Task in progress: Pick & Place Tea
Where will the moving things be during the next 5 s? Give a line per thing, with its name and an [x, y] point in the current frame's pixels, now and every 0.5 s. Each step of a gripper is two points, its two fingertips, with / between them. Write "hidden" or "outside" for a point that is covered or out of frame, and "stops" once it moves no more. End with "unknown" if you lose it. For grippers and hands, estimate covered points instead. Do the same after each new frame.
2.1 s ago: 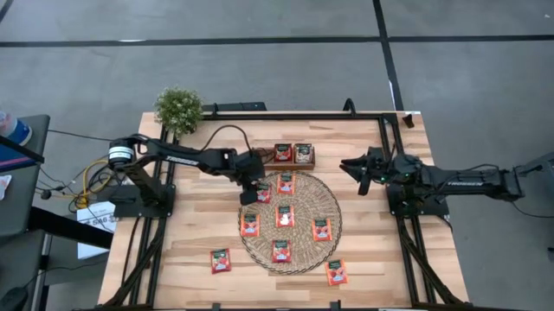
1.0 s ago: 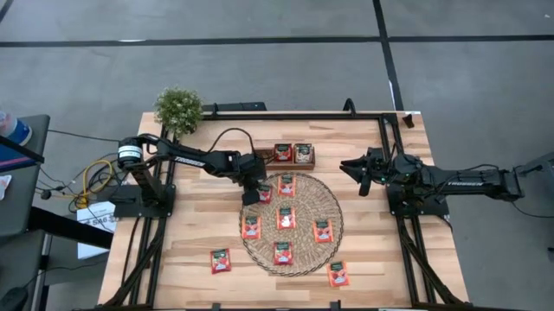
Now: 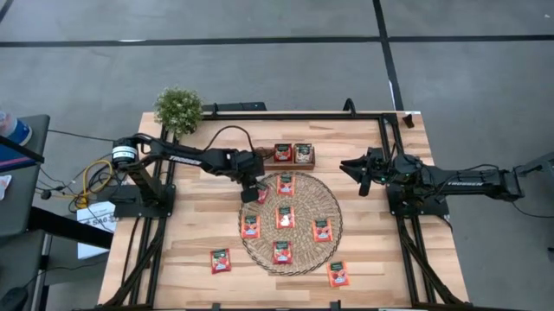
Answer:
red tea bag: [261, 193] [266, 185] [278, 170] [287, 148] [286, 148] [284, 150] stops
robot's left gripper: [257, 181]/[257, 181] [264, 174]/[264, 174] [276, 163]/[276, 163] [284, 134]/[284, 134] [283, 138]/[283, 138] [279, 144]/[279, 144] [278, 144]/[278, 144] [275, 148]/[275, 148] stops

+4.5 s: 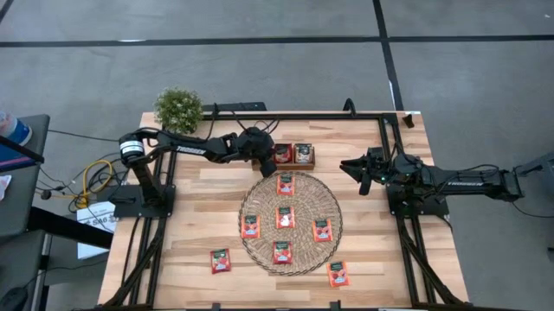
robot's left gripper: [277, 151]/[277, 151] [279, 150]/[279, 150] [277, 147]/[277, 147] [278, 148]/[278, 148] [277, 146]/[279, 151] [266, 143]/[269, 149] [220, 188]/[222, 193] [216, 222]/[217, 229] [218, 246]/[219, 253] stops

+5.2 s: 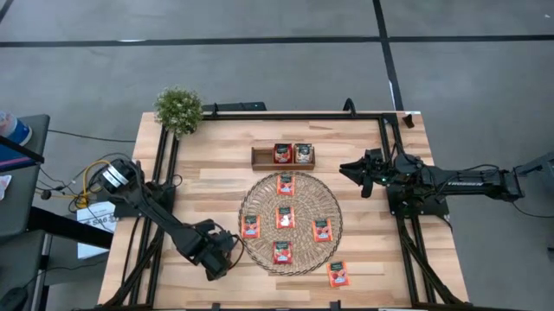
robot's left gripper: [217, 248]/[219, 254] [219, 252]/[219, 252] [221, 243]/[221, 243] [240, 214]/[240, 214] [277, 168]/[277, 168] [286, 144]/[286, 144] [284, 144]/[284, 144] [283, 143]/[283, 143] [285, 148]/[285, 148] stops

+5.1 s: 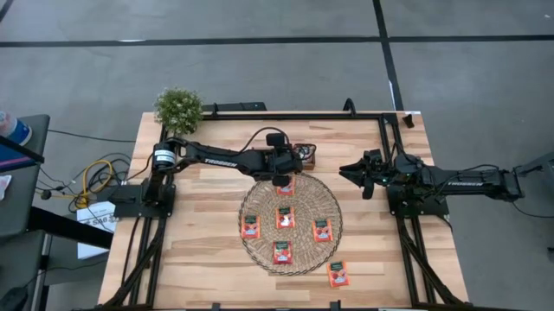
robot's left gripper: [286, 153]/[286, 153] [286, 152]/[287, 156] [279, 136]/[280, 141] [280, 191]/[280, 198] [278, 233]/[277, 239] [277, 238]/[278, 244] [279, 238]/[279, 244] [277, 242]/[277, 248] [275, 238]/[276, 244] stops

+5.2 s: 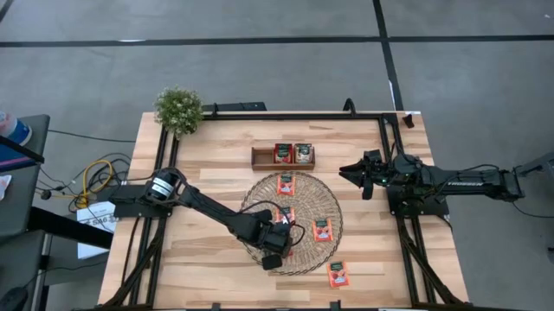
robot's left gripper: [276, 242]/[276, 242] [275, 240]/[275, 240] [274, 242]/[274, 242] [273, 242]/[273, 247] [280, 236]/[281, 245] [277, 232]/[278, 241] [274, 233]/[275, 241] [273, 236]/[274, 237] [273, 236]/[273, 236] [274, 230]/[274, 230] [282, 184]/[282, 184]

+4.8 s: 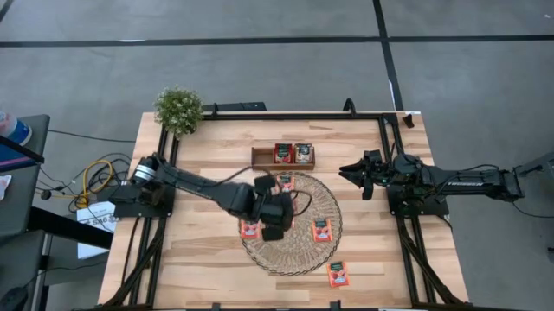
robot's left gripper: [280, 205]/[280, 205] [282, 157]/[282, 157] [281, 145]/[281, 145] [280, 151]/[280, 151] [277, 148]/[277, 148] [279, 153]/[279, 153] [279, 154]/[279, 154] [279, 154]/[279, 155] [275, 142]/[275, 150] [265, 167]/[267, 175] [254, 191]/[256, 199]
robot's right gripper: [338, 173]/[339, 169] [338, 173]/[339, 169] [338, 173]/[339, 169] [338, 173]/[339, 169] [338, 173]/[339, 169] [338, 173]/[339, 169] [338, 173]/[339, 169] [338, 173]/[339, 169] [338, 173]/[339, 169] [339, 173]/[339, 170] [339, 185]/[338, 181]

